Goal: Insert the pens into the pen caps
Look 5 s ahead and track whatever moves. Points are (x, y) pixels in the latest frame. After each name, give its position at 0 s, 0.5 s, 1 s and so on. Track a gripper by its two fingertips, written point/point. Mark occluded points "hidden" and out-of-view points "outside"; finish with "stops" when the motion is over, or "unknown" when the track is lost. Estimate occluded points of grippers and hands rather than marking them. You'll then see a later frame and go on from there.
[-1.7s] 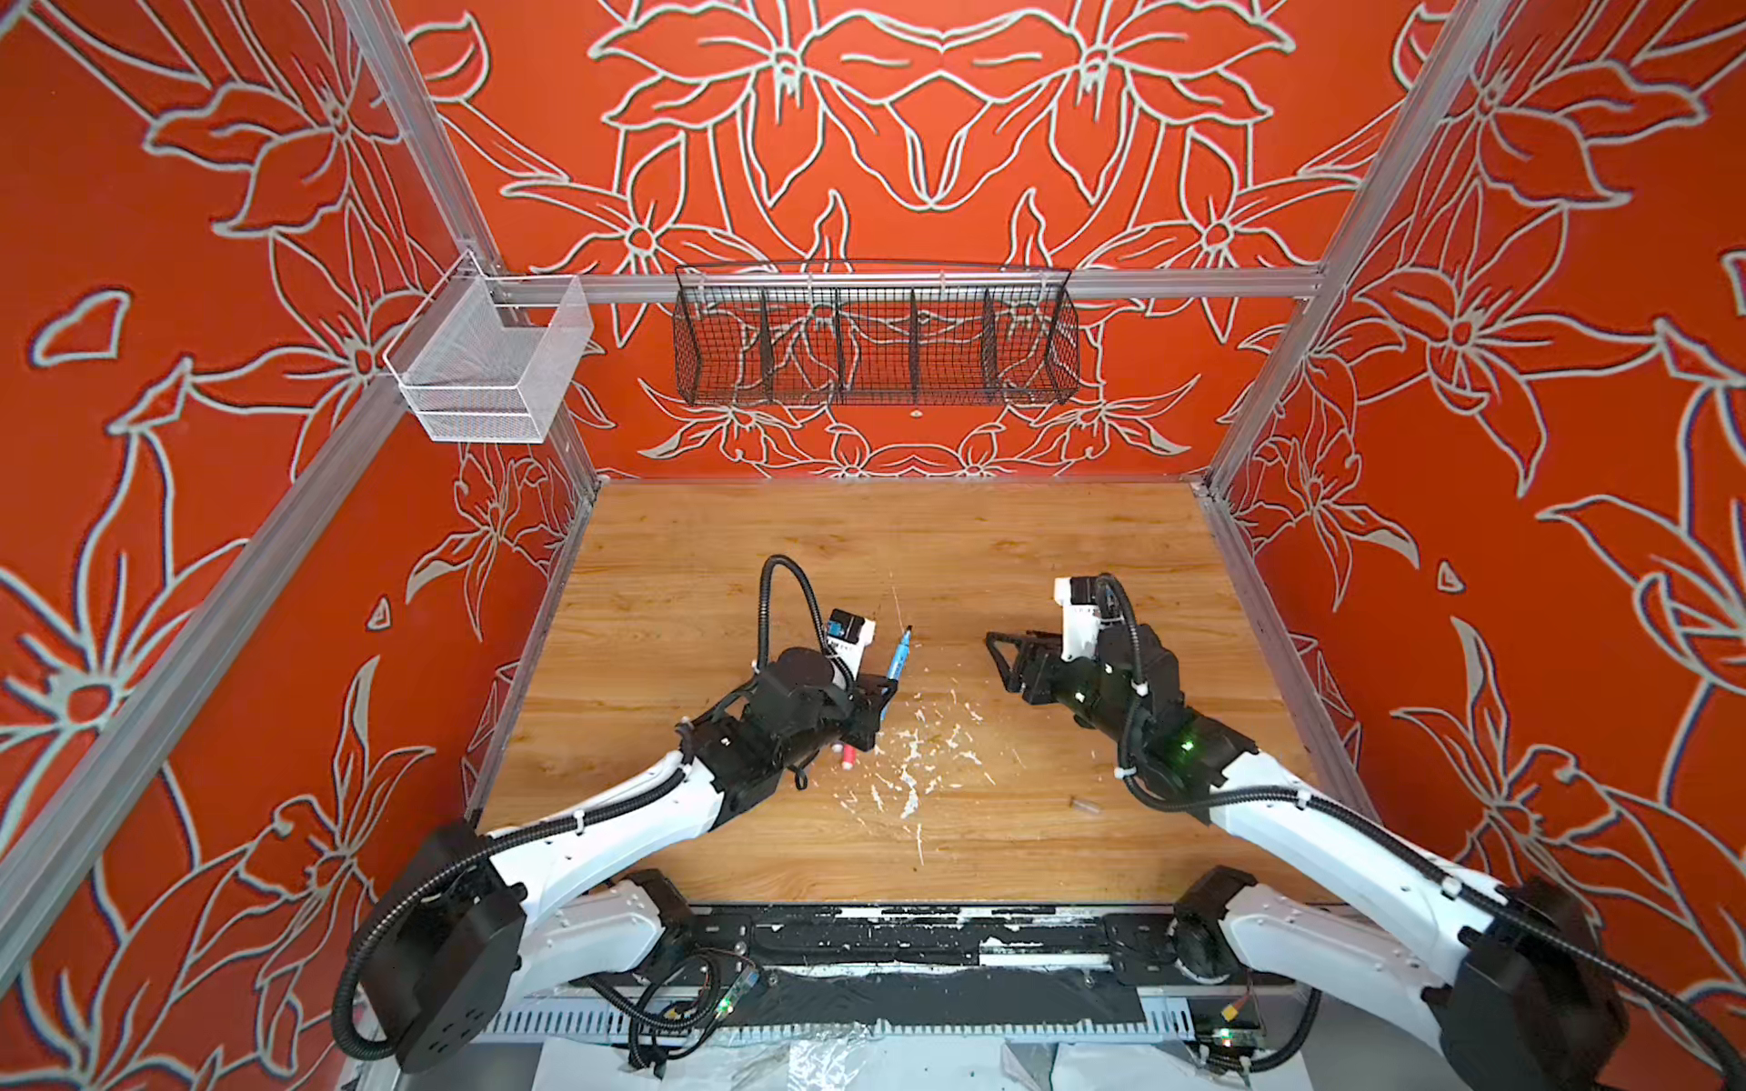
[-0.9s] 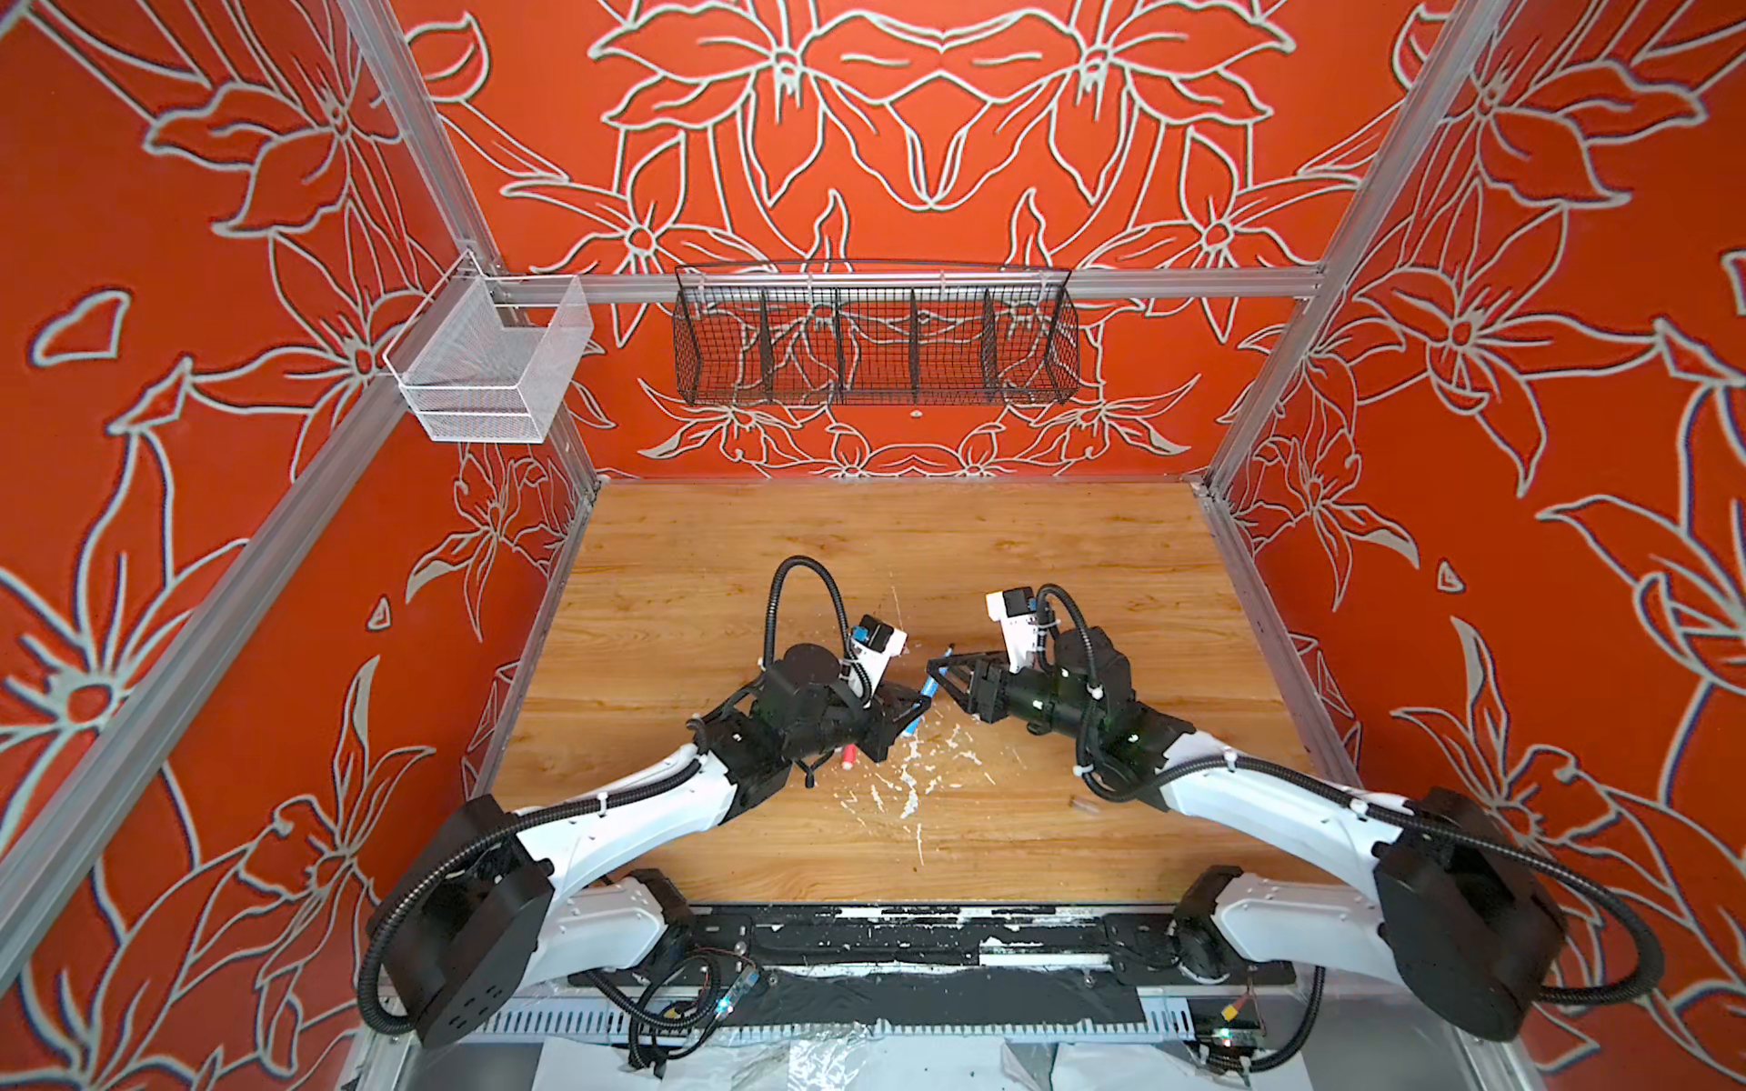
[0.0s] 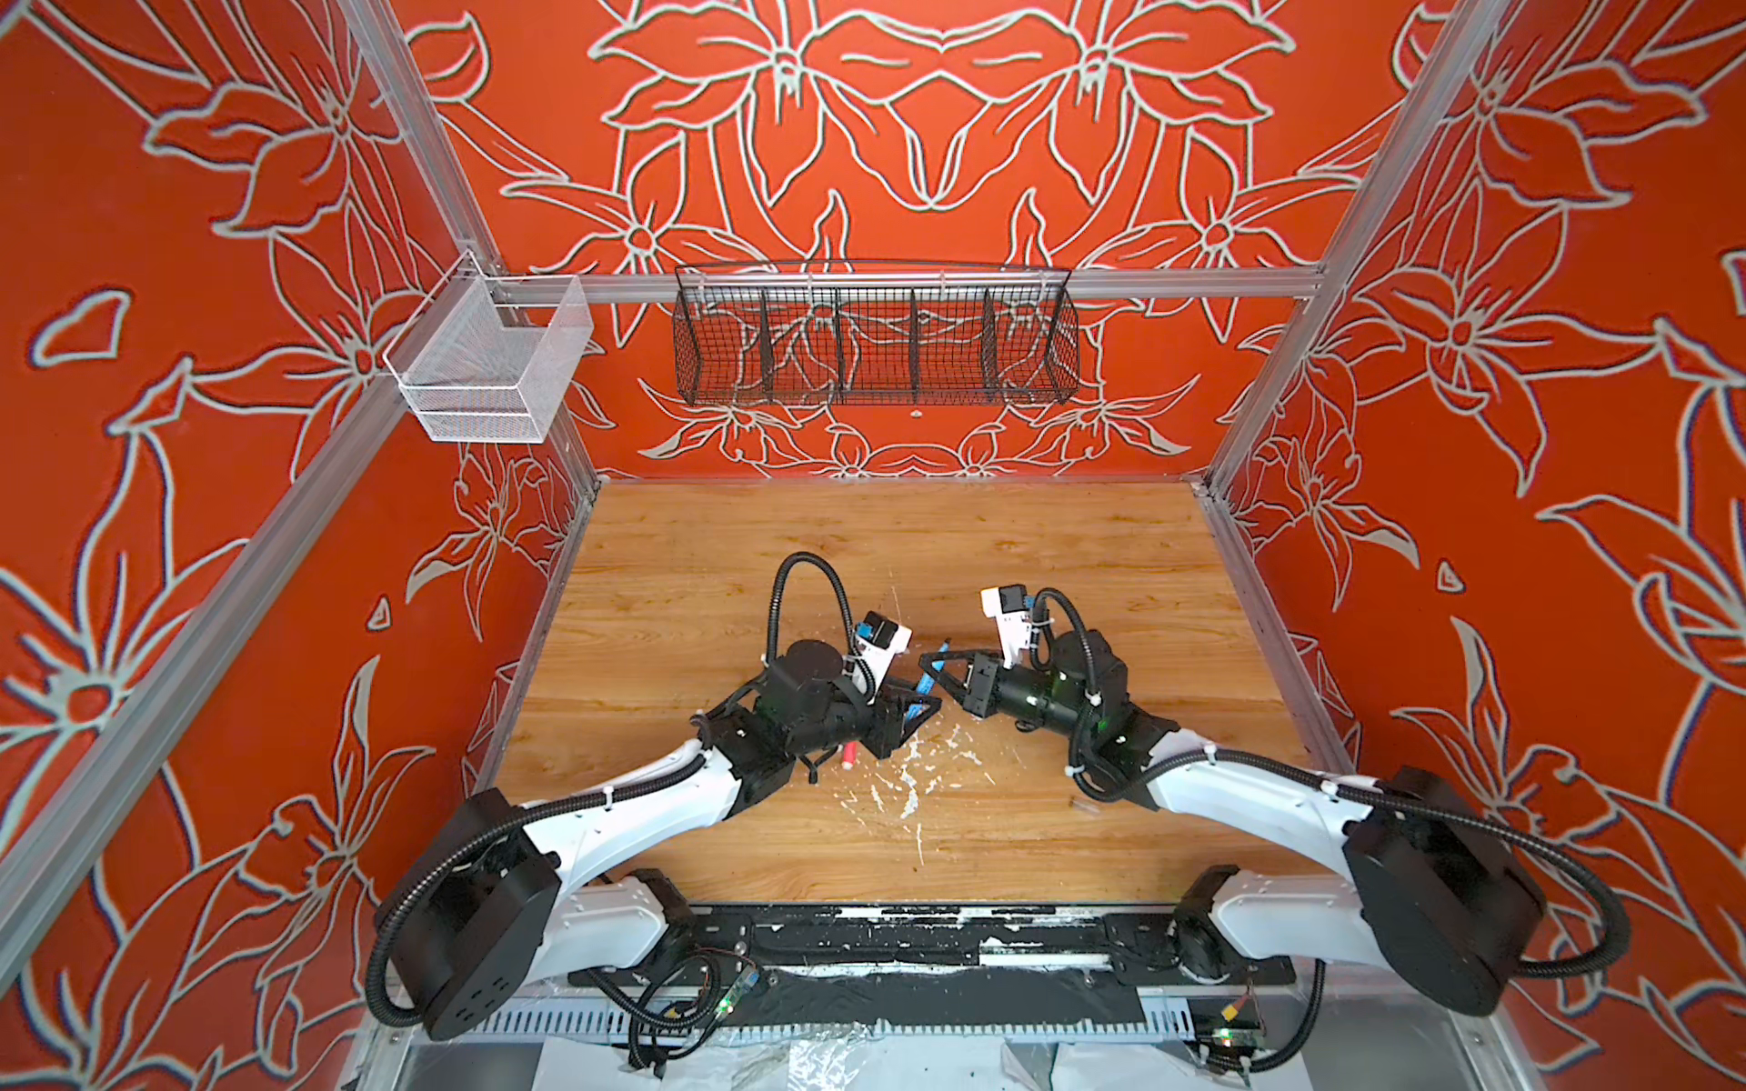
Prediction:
blue pen: (925, 685) (919, 686) (908, 680) (885, 656) (872, 652) stops
robot's left gripper: (922, 691)/(939, 705) (924, 695)/(941, 708) (929, 697)/(935, 702) (888, 668)/(896, 671) stops
robot's right gripper: (921, 662)/(925, 661) (909, 667)/(912, 667) (908, 668)/(914, 667) (981, 648)/(1007, 650) (1083, 773)/(1098, 775) (1097, 829)/(1099, 829) (1096, 819)/(1097, 820) (1094, 805)/(1096, 806) (1095, 798)/(1097, 798) (1085, 783)/(1108, 788) (1075, 793)/(1095, 796)

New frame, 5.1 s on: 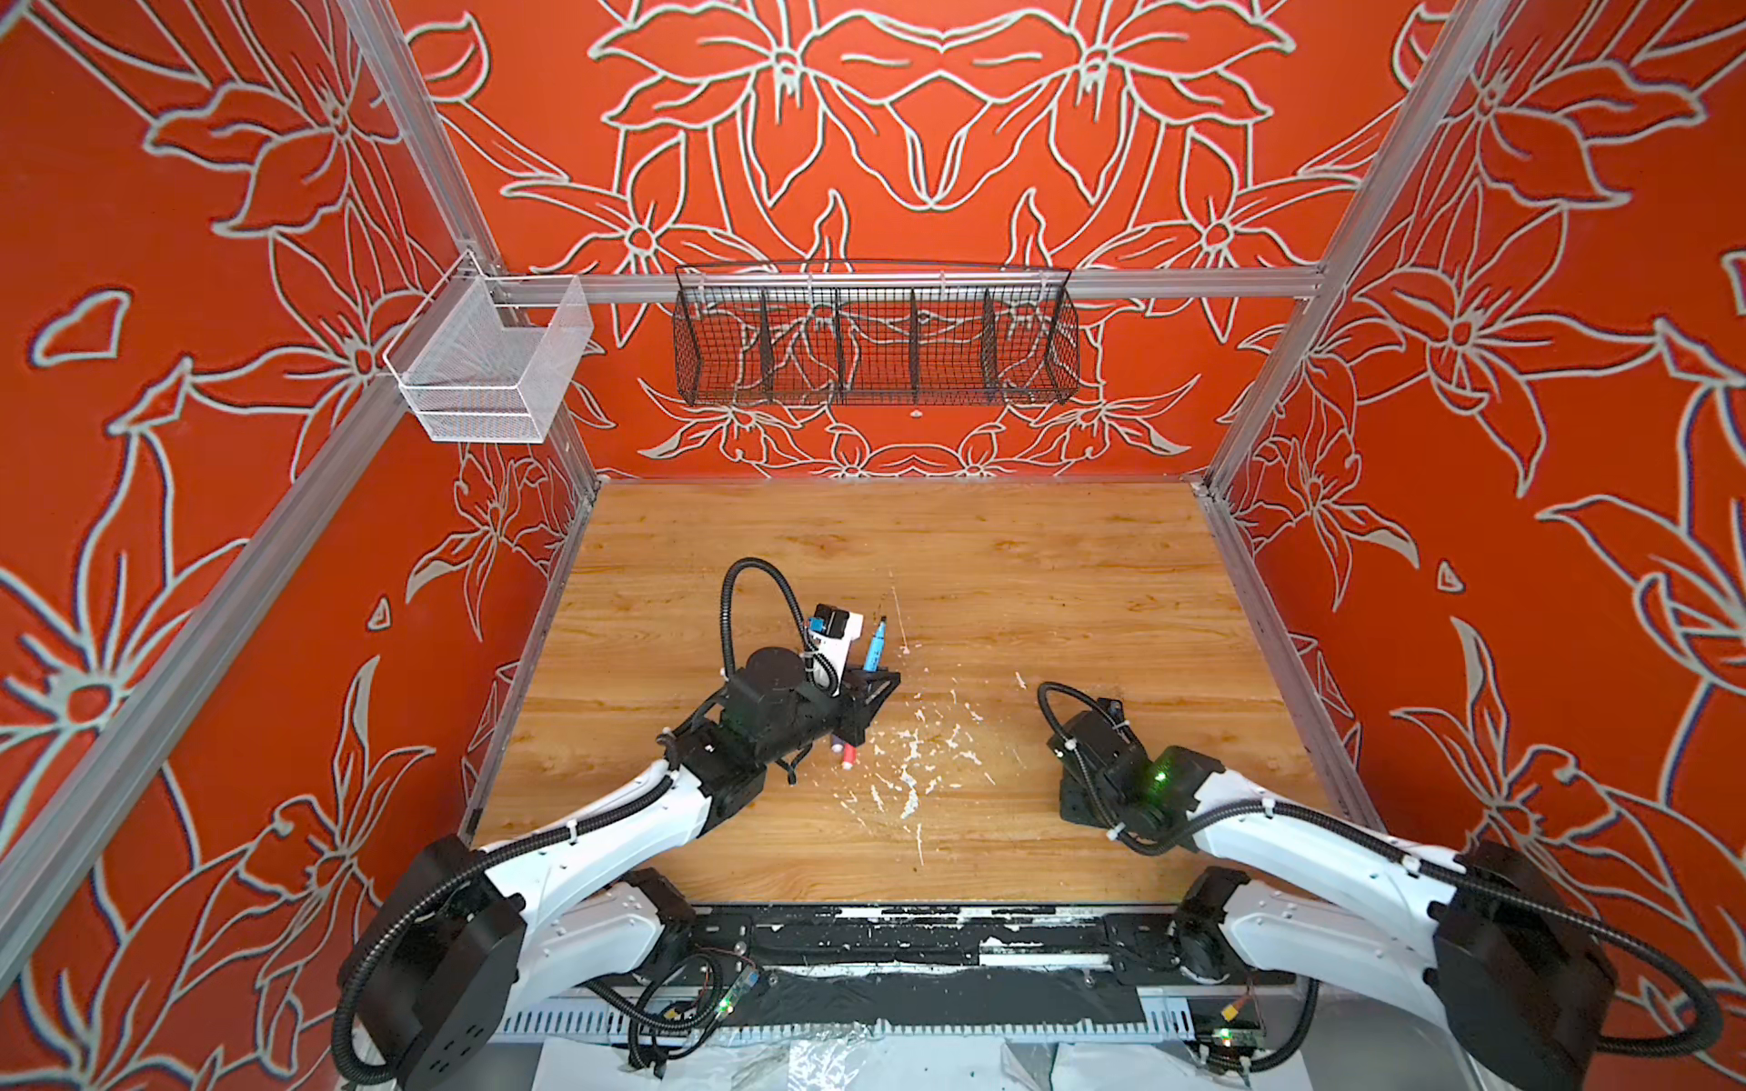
translucent pen cap: hidden hidden hidden hidden (963, 611) (935, 615) (918, 616) stops
robot's left gripper: (890, 674)/(897, 678) (890, 674)/(897, 678) (895, 679)/(902, 683) (904, 688)/(911, 691) stops
robot's right gripper: (1076, 793)/(1094, 796) (1079, 795)/(1089, 796) (1071, 776)/(1081, 778) (1005, 629)/(1014, 632) (965, 595)/(972, 598) (934, 606)/(941, 609) (915, 592)/(921, 594) (912, 596)/(918, 598) (908, 602)/(914, 604) (898, 609)/(904, 611) (910, 601)/(915, 603)

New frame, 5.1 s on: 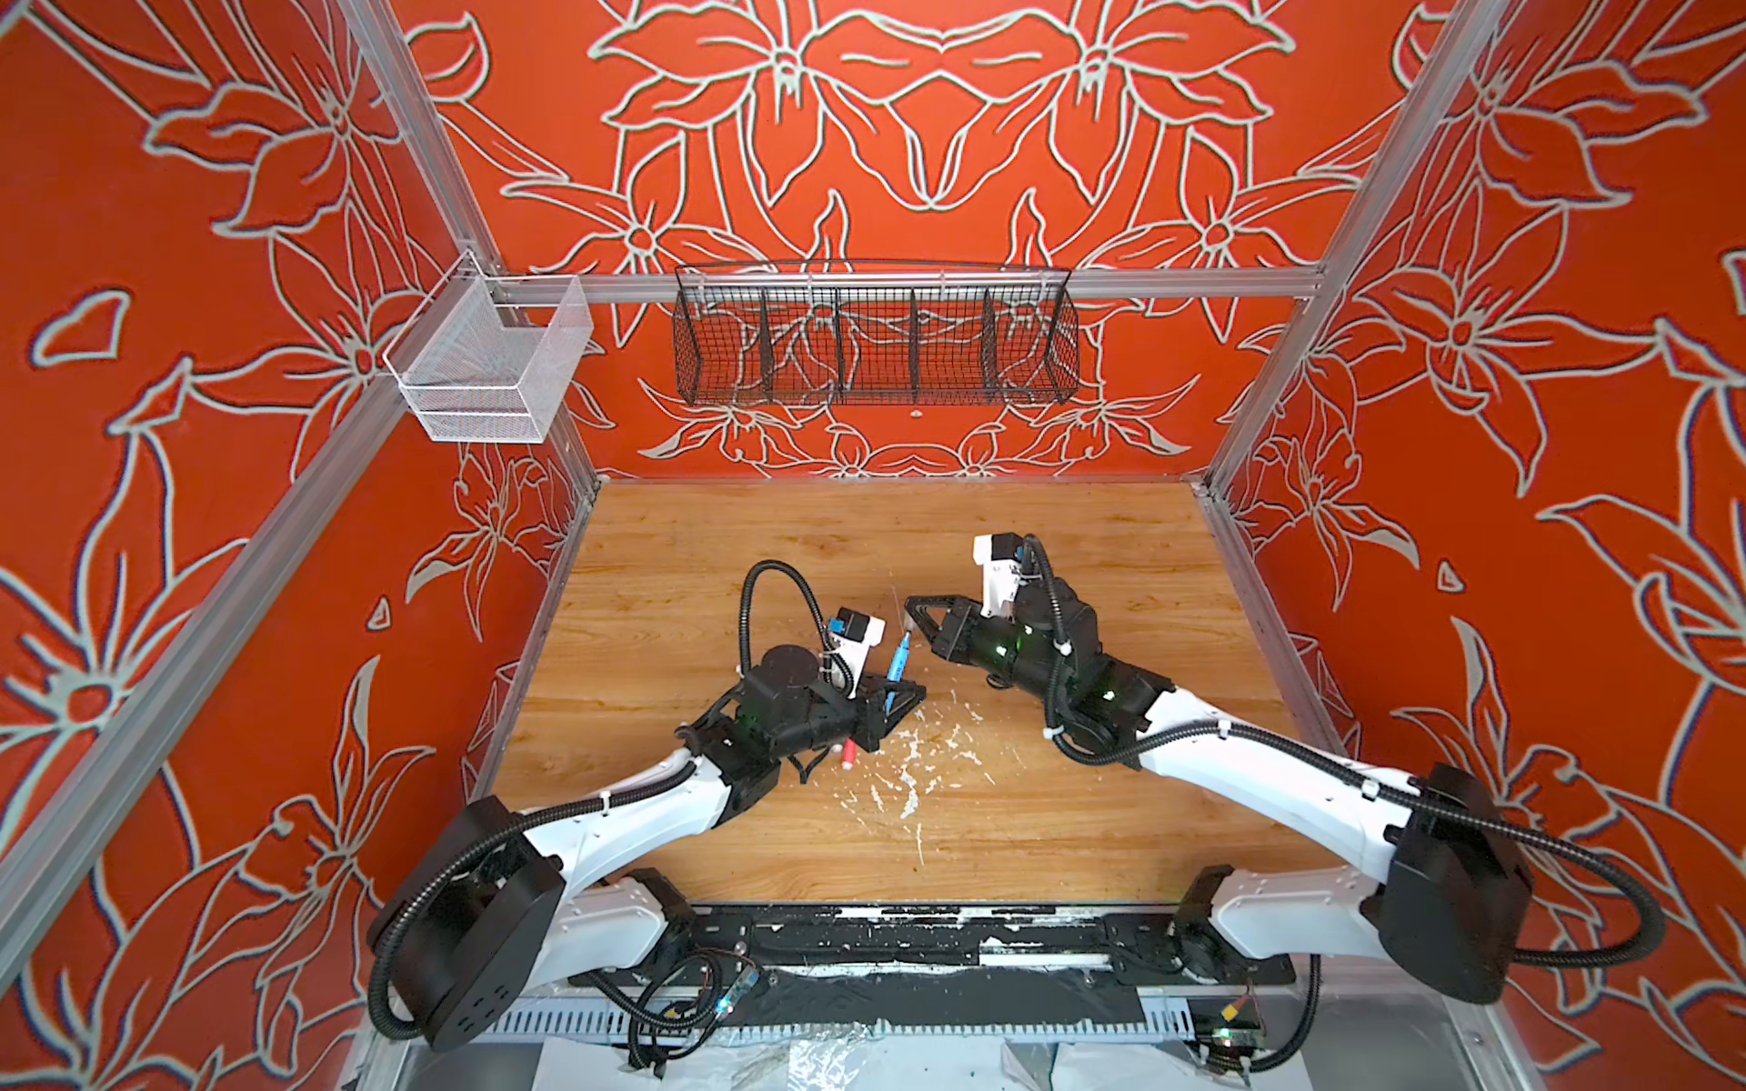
robot's right gripper: (910, 601)/(915, 603) (916, 598)/(922, 600) (911, 603)/(917, 605) (916, 599)/(922, 601) (912, 598)/(918, 600) (904, 593)/(909, 595) (903, 597)/(907, 599) (901, 599)/(907, 600) (898, 608)/(902, 610) (892, 613)/(897, 614) (885, 629)/(905, 629)

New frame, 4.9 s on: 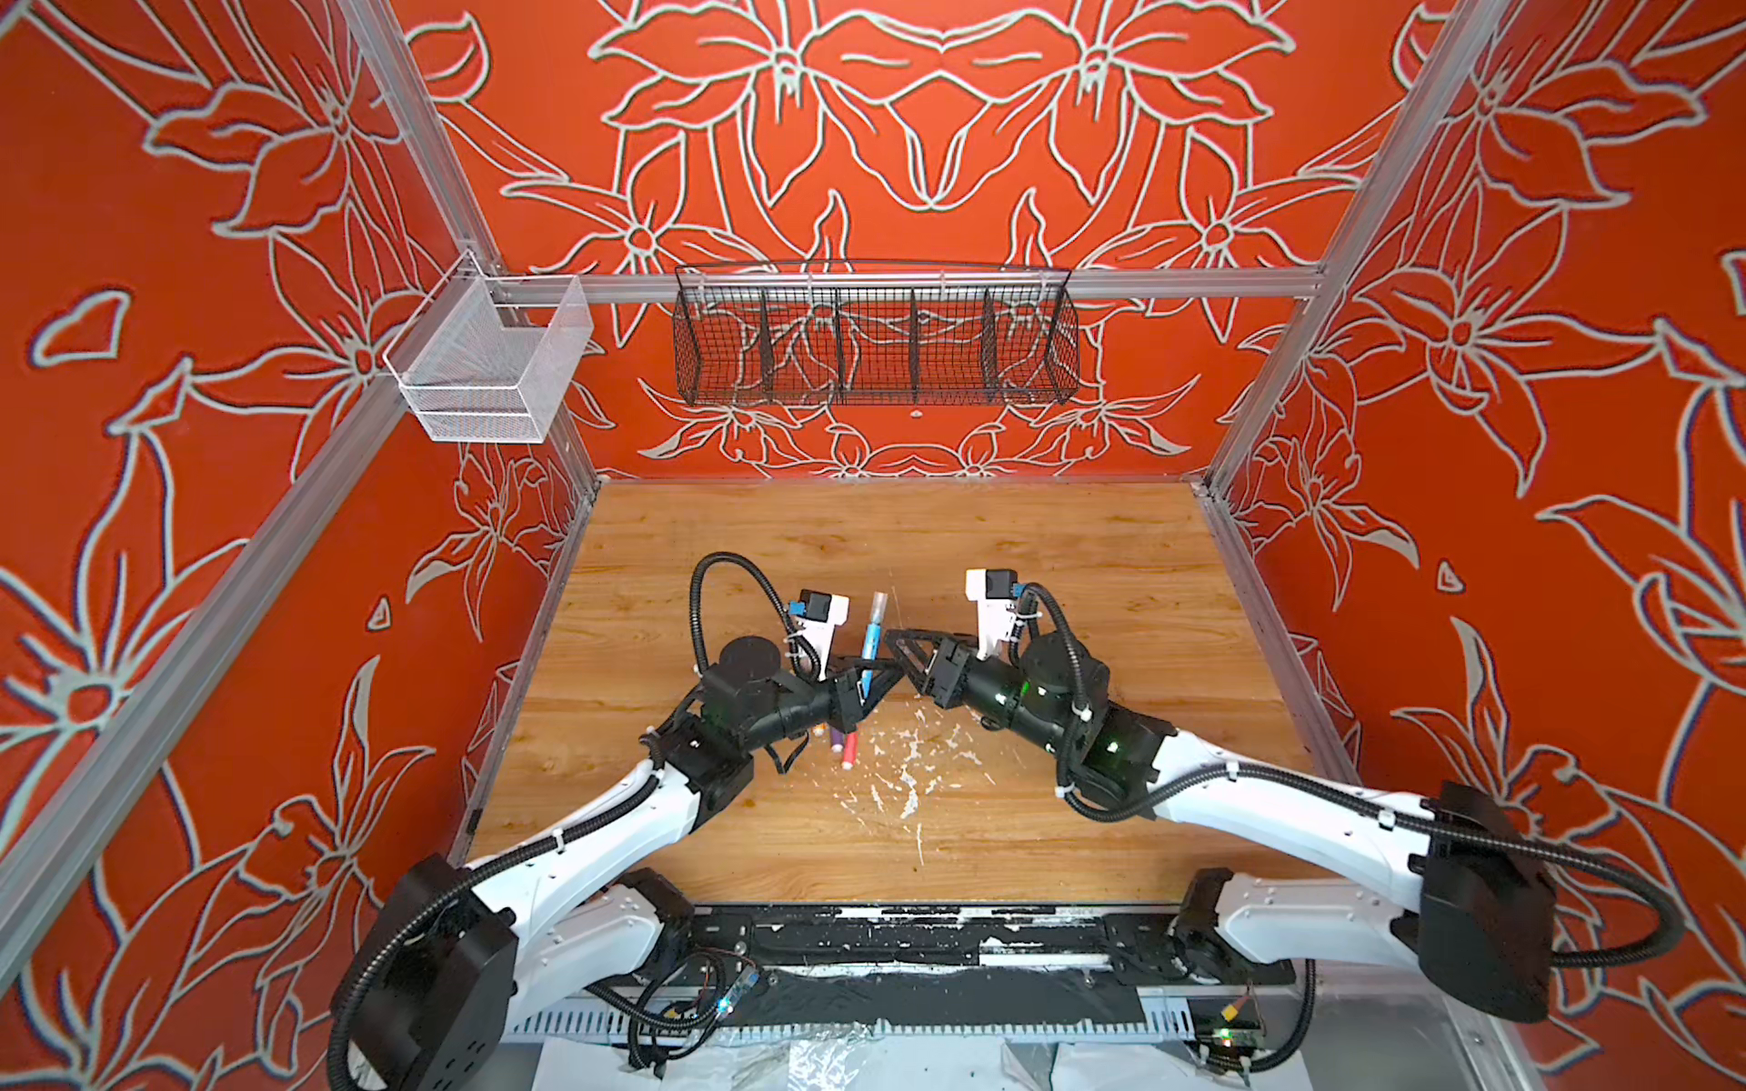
blue pen: (870, 652) (868, 652) (868, 654) (868, 658) (888, 640) (894, 650) hidden hidden (892, 769) stops
translucent pen cap: (878, 608) (873, 608) (875, 610) (878, 615) (898, 596) (903, 609) hidden hidden hidden (898, 728) (898, 728)
robot's left gripper: (897, 666)/(902, 669) (896, 663)/(901, 667) (897, 665)/(902, 668) (894, 665)/(900, 668) (918, 626)/(923, 629) (923, 651)/(928, 655) (905, 732)/(914, 734) (890, 760)/(899, 762) (885, 750)/(916, 757) (687, 650)/(757, 634) (617, 694)/(681, 669)
robot's right gripper: (888, 633)/(905, 634) (863, 592)/(886, 594) (854, 589)/(878, 590) (852, 589)/(860, 589) (885, 555)/(892, 557) (901, 580)/(911, 582) (1057, 580)/(1125, 598) (1145, 623)/(1223, 653) (1159, 625)/(1233, 652) (1143, 651)/(1215, 666) (1123, 629)/(1193, 639)

